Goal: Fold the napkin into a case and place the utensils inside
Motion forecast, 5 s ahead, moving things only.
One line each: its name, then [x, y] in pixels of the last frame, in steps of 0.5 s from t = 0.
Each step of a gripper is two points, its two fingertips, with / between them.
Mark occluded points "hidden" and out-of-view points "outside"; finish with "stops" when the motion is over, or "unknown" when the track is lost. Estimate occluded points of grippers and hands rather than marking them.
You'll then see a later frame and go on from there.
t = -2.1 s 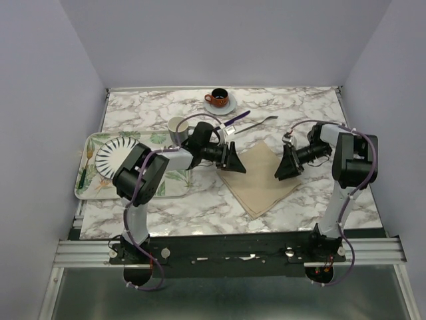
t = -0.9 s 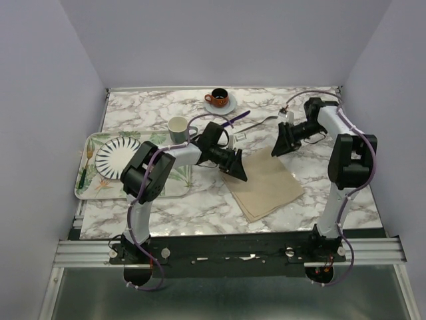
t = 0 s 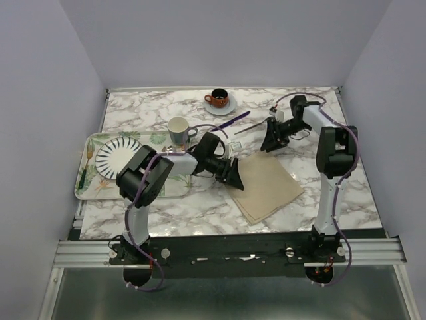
robot's left gripper: [240, 187]/[244, 188] [235, 173]/[240, 179] [236, 190]/[238, 197] [235, 205]/[235, 211] [255, 212]/[252, 221] [259, 217]/[256, 225] [261, 217]/[259, 222] [262, 214]/[262, 214] [261, 166]/[261, 166] [254, 159]/[254, 159] [252, 160]/[252, 160]
robot's right gripper: [262, 149]/[267, 151] [286, 180]/[290, 180] [293, 185]/[296, 185] [286, 184]/[290, 182] [285, 170]/[289, 168] [290, 169]/[294, 168] [290, 171]/[294, 171] [289, 172]/[293, 171] [294, 161]/[299, 161] [288, 163]/[297, 163] [288, 168]/[294, 169]

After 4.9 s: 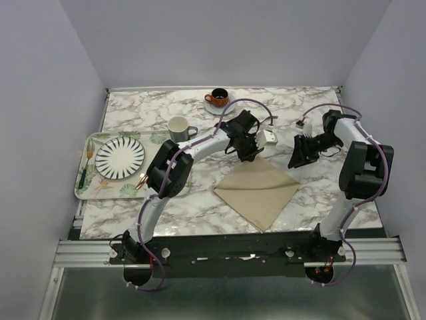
robot's left gripper: [253, 160]/[253, 160] [250, 158]/[250, 158] [249, 158]/[249, 158] [243, 149]/[247, 158] [240, 155]/[249, 166] [243, 184]/[250, 183] [234, 186]/[242, 182] [234, 186]/[242, 182] [241, 181]/[248, 179] [239, 184]/[247, 180] [236, 186]/[244, 182]
robot's right gripper: [289, 166]/[294, 166] [289, 171]/[294, 171] [292, 174]/[294, 174] [290, 168]/[300, 167] [275, 169]/[282, 168] [255, 178]/[260, 182] [258, 178]/[264, 185] [272, 173]/[278, 183] [268, 173]/[273, 179] [260, 175]/[265, 184] [270, 172]/[274, 182]

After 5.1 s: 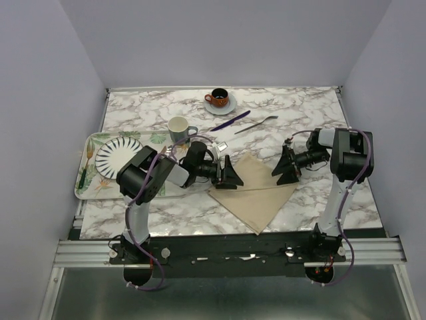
beige cloth napkin: [253, 192] [252, 194] [252, 197] [252, 202] [251, 200] [249, 197] [249, 198] [249, 198] [250, 199] stops
robot's left gripper: [236, 187]/[244, 184] [245, 162]/[247, 164] [238, 188]/[238, 188] [238, 195]/[238, 195] [231, 186]/[236, 191] [228, 151]/[234, 159] [230, 152]/[235, 161] [232, 158]/[235, 163] [234, 162]/[234, 162] [231, 164]/[231, 164] [231, 162]/[234, 167]
robot's right gripper: [272, 174]/[276, 183] [289, 177]/[294, 177] [289, 182]/[297, 183] [286, 183]/[291, 185] [286, 178]/[286, 178] [278, 181]/[278, 181] [278, 184]/[278, 184] [277, 184]/[277, 184] [277, 183]/[277, 183] [281, 180]/[281, 180] [279, 175]/[279, 175]

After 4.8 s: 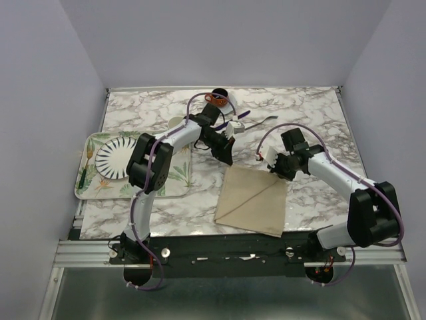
beige cloth napkin: [252, 201] [252, 201] [252, 201] [252, 201] [254, 175] [256, 150] [260, 109] [250, 135] [256, 162] [253, 175] [252, 176]
robot's left gripper: [232, 163]/[232, 163] [231, 161]/[235, 166] [229, 161]/[233, 163] [231, 165]/[234, 166] [232, 168]/[233, 168] [234, 155]/[234, 155] [239, 91]/[239, 91] [236, 136]/[236, 136] [235, 181]/[235, 181] [228, 194]/[228, 203] [216, 146]/[225, 149]
robot's right gripper: [280, 176]/[280, 176] [279, 175]/[279, 175] [279, 176]/[279, 176] [279, 176]/[279, 176] [279, 176]/[279, 176] [287, 156]/[287, 156] [297, 98]/[297, 98] [291, 145]/[291, 145] [288, 179]/[288, 179] [288, 193]/[290, 172] [280, 170]/[288, 162]

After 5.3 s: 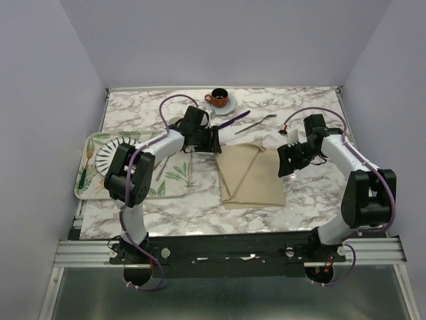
robot's left gripper: [212, 151]/[221, 151] [216, 154]/[220, 154] [239, 159]/[239, 159] [265, 175]/[265, 175] [278, 188]/[280, 189] [246, 173]/[252, 177] [222, 178]/[228, 181] [220, 176]/[226, 179] [214, 170]/[221, 173] [206, 160]/[213, 162] [206, 162]/[212, 163]
robot's right gripper: [279, 175]/[288, 170] [281, 175]/[290, 172] [287, 172]/[297, 171] [292, 172]/[302, 174] [290, 173]/[300, 176] [290, 178]/[296, 180] [280, 174]/[287, 175] [276, 170]/[283, 170] [275, 168]/[280, 168] [276, 169]/[276, 169] [281, 174]/[281, 174]

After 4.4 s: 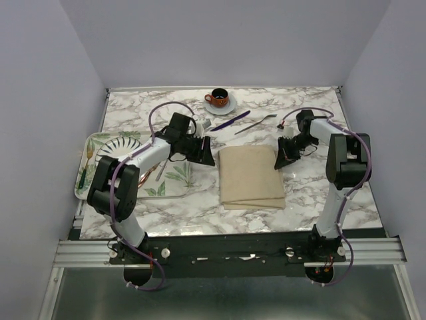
beige cloth napkin: [252, 177] [254, 180] [254, 182] [254, 182] [254, 182] [254, 182] [254, 182] [254, 182] [255, 182] [256, 183] [257, 185]
robot's left gripper: [208, 162]/[215, 164] [205, 160]/[212, 161] [228, 174]/[232, 179] [254, 186]/[255, 192] [276, 196]/[275, 205] [279, 198]/[278, 207] [280, 202]/[279, 210] [280, 202]/[280, 207] [281, 203]/[281, 203] [284, 205]/[284, 205] [285, 212]/[285, 212]
robot's right gripper: [276, 168]/[276, 168] [280, 170]/[280, 170] [281, 176]/[286, 177] [277, 169]/[281, 170] [291, 170]/[294, 171] [288, 171]/[289, 172] stops

